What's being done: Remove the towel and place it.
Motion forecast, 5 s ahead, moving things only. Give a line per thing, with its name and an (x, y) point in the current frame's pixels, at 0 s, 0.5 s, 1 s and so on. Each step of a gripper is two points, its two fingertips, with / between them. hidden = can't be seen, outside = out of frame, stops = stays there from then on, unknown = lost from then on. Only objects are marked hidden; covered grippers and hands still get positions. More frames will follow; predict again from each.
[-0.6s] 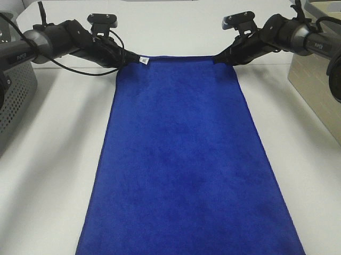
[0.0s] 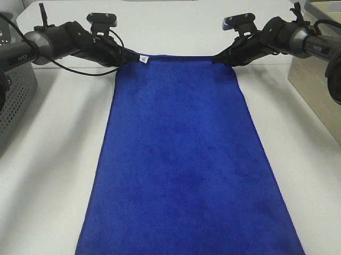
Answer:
left gripper: (139, 56)/(137, 59) (138, 56)/(134, 60) (137, 56)/(131, 61) (131, 57)/(116, 61) (119, 58)/(93, 56) outside outside outside outside outside outside
right gripper: (212, 59)/(214, 63) (213, 59)/(217, 63) (213, 60)/(219, 66) (215, 58)/(225, 64) (219, 50)/(242, 48) outside outside outside outside outside outside

